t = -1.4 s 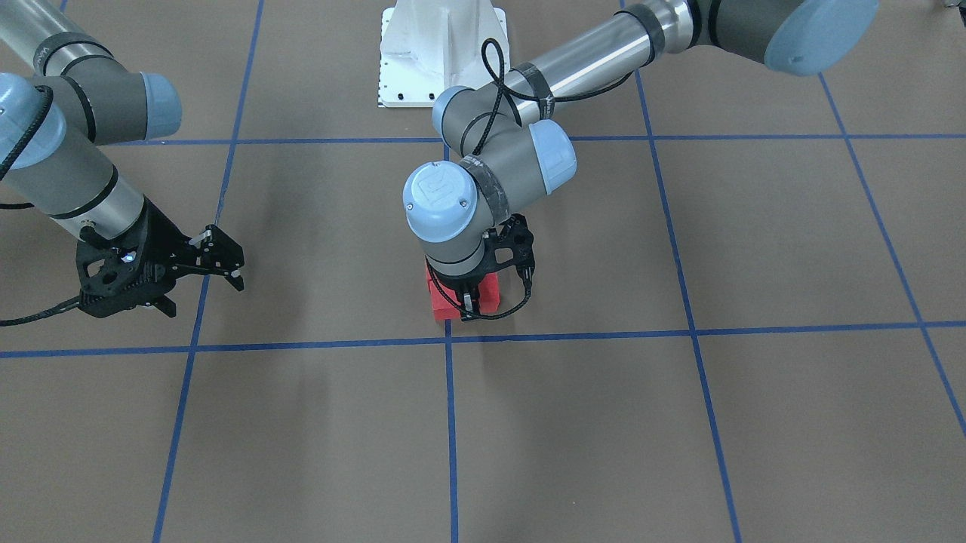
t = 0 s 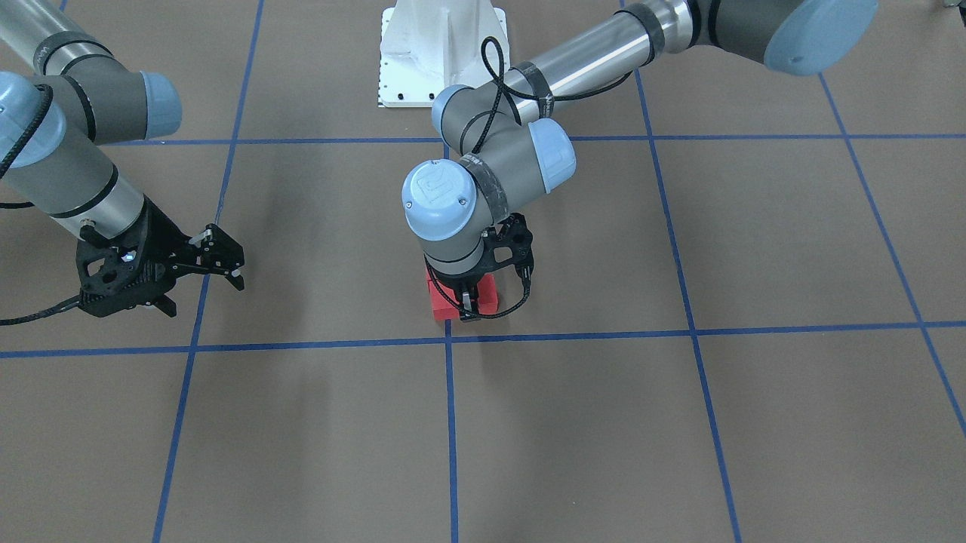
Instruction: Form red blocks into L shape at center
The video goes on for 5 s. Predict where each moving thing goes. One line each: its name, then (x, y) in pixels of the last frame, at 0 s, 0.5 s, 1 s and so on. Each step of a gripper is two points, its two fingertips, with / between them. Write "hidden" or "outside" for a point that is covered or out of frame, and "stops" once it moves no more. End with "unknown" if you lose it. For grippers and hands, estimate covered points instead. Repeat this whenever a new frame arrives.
robot's left gripper: (467, 278)/(472, 312) (470, 267)/(478, 316) (489, 254)/(501, 305) (574, 248)/(573, 302) (678, 297)/(649, 343) (805, 302)/(756, 329) outside/(914, 276) outside outside outside outside
robot's right gripper: (240, 288)/(178, 312) (242, 288)/(180, 312) (241, 289)/(179, 313) (202, 298)/(137, 320) (53, 322)/outside outside outside outside outside outside outside

